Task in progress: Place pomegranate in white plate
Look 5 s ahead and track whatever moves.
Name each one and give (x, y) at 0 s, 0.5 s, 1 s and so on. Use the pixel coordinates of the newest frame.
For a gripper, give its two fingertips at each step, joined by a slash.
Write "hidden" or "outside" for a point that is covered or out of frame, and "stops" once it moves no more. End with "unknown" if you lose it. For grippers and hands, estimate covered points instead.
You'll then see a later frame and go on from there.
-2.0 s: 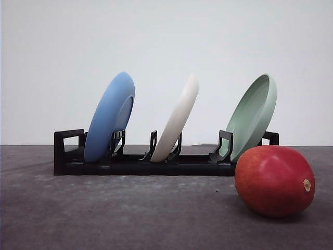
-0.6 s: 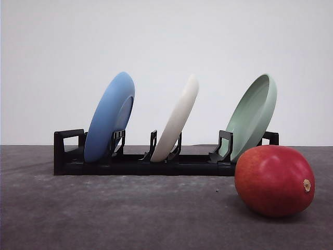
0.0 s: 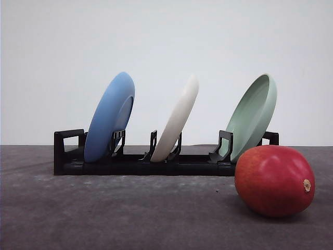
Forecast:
white plate: (175, 118) (175, 118) (175, 118) (175, 118) (175, 118) (175, 118) (175, 118) (175, 118) (175, 113) (174, 96) (171, 73)
robot's left gripper: outside outside outside/(3, 11) outside (123, 34)/(138, 27) (175, 70)/(194, 68) (188, 100)/(207, 101) (196, 108)/(198, 108) (197, 107)/(198, 107) (197, 79)/(197, 79) (198, 32)/(198, 31)
robot's right gripper: outside outside (324, 11)/outside (321, 8)/outside stops

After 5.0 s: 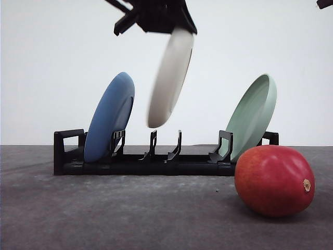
white plate: (171, 73) (161, 47) (126, 68) (129, 97) (132, 128) (135, 159) (134, 174) (133, 189) (133, 201) stops
robot's left gripper: (198, 32)/(198, 31) outside outside (146, 11)/(147, 10) (174, 84)/(175, 84) (189, 165)/(189, 166) (192, 158)/(198, 170) (171, 142)/(184, 148) (76, 96)/(88, 89) outside/(14, 80) outside/(8, 76)
robot's right gripper: (320, 6)/outside (320, 6)/outside (320, 6)/outside (320, 6)/outside (320, 6)/outside (320, 7)/outside (320, 7)/outside (320, 7)/outside (320, 7)/outside (326, 19)/outside (316, 84)/outside

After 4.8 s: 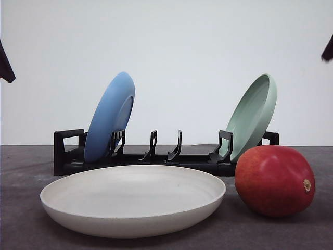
red pomegranate: (274, 181) (274, 181) (274, 180) (270, 163) (251, 145) (178, 164) (148, 173) (146, 174) (145, 174) stops
robot's left gripper: outside/(7, 76) outside/(8, 76) outside/(8, 75) outside/(14, 70) outside/(14, 70) outside/(14, 70) outside/(14, 70) outside/(14, 70) outside/(14, 70) outside/(14, 70) (6, 73)/(7, 73)
robot's right gripper: (326, 63)/outside (278, 107)/(316, 123) (248, 165)/(291, 174) (247, 182)/(281, 190) (216, 118)/(245, 128) (135, 162)/(167, 168) (117, 174)/(152, 179) (108, 127)/(148, 136) (172, 76)/(206, 94) (267, 92)/(303, 109) (298, 99)/(300, 99)

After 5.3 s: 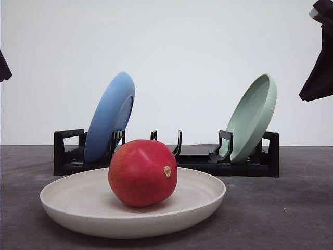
robot's left gripper: (7, 73)/(7, 72) (5, 71)/(6, 70) outside outside outside stops
robot's right gripper: (300, 99)/(301, 100) (300, 99)/(301, 100) (300, 99)/(301, 100) (300, 99)/(301, 100) (300, 99)/(301, 99) (299, 98)/(301, 98) (331, 92)/(332, 92) outside outside stops

